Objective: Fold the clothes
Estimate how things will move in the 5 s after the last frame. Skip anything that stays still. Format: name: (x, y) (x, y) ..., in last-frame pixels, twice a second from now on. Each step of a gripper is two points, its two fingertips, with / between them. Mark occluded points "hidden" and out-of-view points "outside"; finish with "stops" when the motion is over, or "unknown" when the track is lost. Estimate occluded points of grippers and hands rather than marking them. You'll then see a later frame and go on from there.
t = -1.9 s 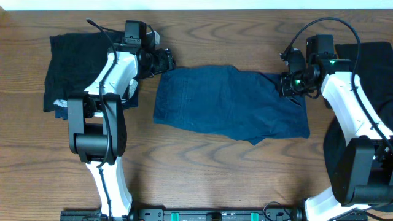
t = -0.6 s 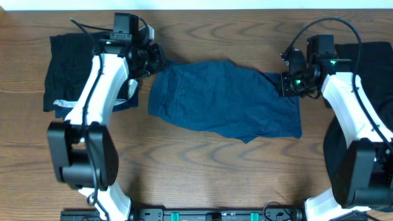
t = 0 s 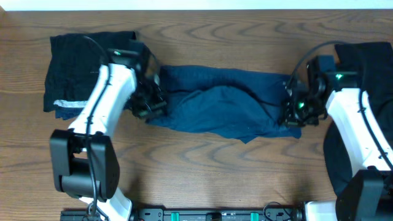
blue shorts: (224, 101) (221, 103) (223, 92) (225, 82) (223, 89) (219, 107) (215, 117) (215, 120) (215, 120) (216, 117) (219, 107)
robot's left gripper: (164, 115)/(165, 115) (170, 136)/(170, 136) (169, 119)/(170, 119) (173, 101)/(174, 100) (161, 110)/(161, 110) (154, 143)/(155, 143) (147, 161)/(155, 159) (140, 148)/(165, 144) (166, 103)/(166, 103) (168, 108)/(168, 107) (175, 81)/(175, 81)
robot's right gripper: (279, 123)/(279, 123) (277, 134)/(277, 134) (272, 118)/(272, 118) (276, 104)/(276, 104) (285, 115)/(285, 115) (283, 151)/(283, 151) (282, 157)/(286, 159) (282, 130)/(298, 136) (282, 87)/(282, 87) (263, 96)/(263, 96) (263, 72)/(263, 72)

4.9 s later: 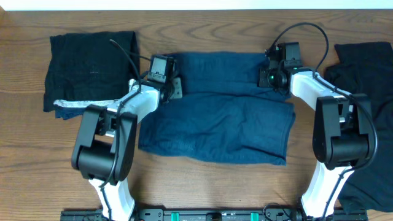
blue shorts: (219, 108) (220, 103) (220, 99) stops
robot's left gripper: (173, 86)/(174, 86) (173, 80)/(174, 80) (162, 90)/(162, 90) (162, 117)/(163, 117) (159, 124)/(160, 124) (159, 129)/(159, 129) (158, 130)/(159, 130) (158, 130)/(159, 130) (158, 131)/(159, 131) (156, 121)/(158, 121) (156, 123)/(158, 123)
robot's right gripper: (261, 77)/(261, 77) (266, 69)/(269, 69) (296, 68)/(296, 68) (274, 90)/(274, 90) (274, 101)/(274, 101) (278, 96)/(281, 96) (274, 110)/(274, 110) (270, 141)/(270, 141) (283, 141)/(283, 142) (283, 121)/(283, 121) (267, 141)/(267, 141)

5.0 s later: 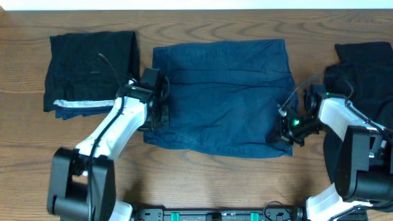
robot's left gripper: (156, 123)/(158, 123) (153, 129)/(155, 129) (149, 119)/(150, 119) (140, 127)/(141, 126) (137, 134)/(151, 131) stops
robot's right gripper: (267, 141)/(267, 141) (273, 149)/(274, 149) (284, 134)/(288, 136) (277, 138)/(285, 141) (273, 149)/(288, 155) (272, 150)/(287, 159) (275, 156)/(292, 167) (276, 155)/(292, 167) (279, 148)/(295, 160) (278, 151)/(292, 163) (279, 147)/(290, 157)

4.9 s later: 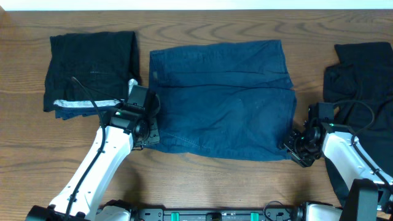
blue shorts: (220, 101) (220, 101) (221, 101) (221, 101) (221, 101) (221, 101) (222, 101) (221, 102) (219, 108) (217, 112) (216, 104)
robot's left gripper: (137, 136)/(152, 134) (137, 136)/(152, 134) (137, 136)/(152, 134) (148, 140)/(162, 137) (152, 145)/(165, 139) (152, 147)/(164, 139) (150, 149)/(161, 140) (156, 148)/(157, 148) (156, 155)/(156, 155) (147, 178)/(148, 178) (149, 150)/(150, 150)
robot's right gripper: (279, 146)/(290, 157) (275, 146)/(286, 157) (278, 152)/(281, 155) (277, 156)/(277, 156) (277, 156)/(277, 156) (277, 156)/(277, 156) (277, 156)/(277, 156) (279, 159)/(279, 159) (288, 148)/(288, 148) (292, 148)/(292, 148) (300, 111)/(300, 111)

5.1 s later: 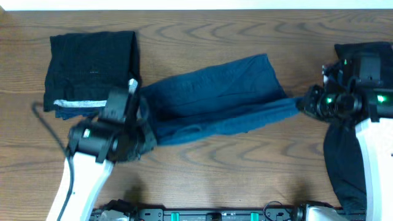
blue shorts: (216, 103) (221, 101) (217, 99) (217, 99) (219, 97) (220, 95) (225, 99) (230, 104) stops
robot's left gripper: (149, 140)/(150, 140) (147, 103)/(147, 103) (145, 86)/(146, 86) (151, 86)/(152, 86) (138, 80)/(160, 72) (165, 89)/(165, 89) (179, 105)/(180, 105) (190, 108)/(191, 108) (189, 93)/(190, 93) (174, 89)/(175, 89) (175, 91)/(175, 91)
robot's right gripper: (299, 104)/(299, 104) (291, 80)/(291, 80) (279, 72)/(279, 72) (273, 71)/(273, 71) (264, 57)/(286, 59) (280, 72)/(280, 72) (275, 101)/(275, 101) (301, 135)/(301, 135) (307, 79)/(307, 79) (288, 72)/(288, 72) (281, 73)/(281, 73)

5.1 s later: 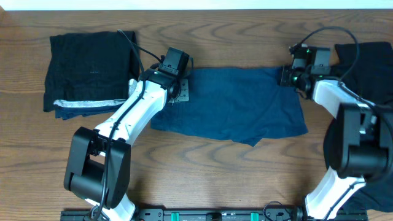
robot's left gripper: (175, 92)/(175, 91) (166, 91)/(166, 91) (145, 97)/(158, 93) (142, 96)/(164, 91) (149, 102)/(171, 99) (152, 102)/(171, 100) (157, 102)/(175, 102) (156, 105)/(173, 102) (160, 105)/(167, 103) (160, 106)/(165, 104) (157, 110)/(158, 110)
robot's right gripper: (280, 70)/(280, 70) (246, 60)/(246, 60) (220, 91)/(220, 91) (218, 102)/(218, 102) (221, 104)/(221, 104) stops

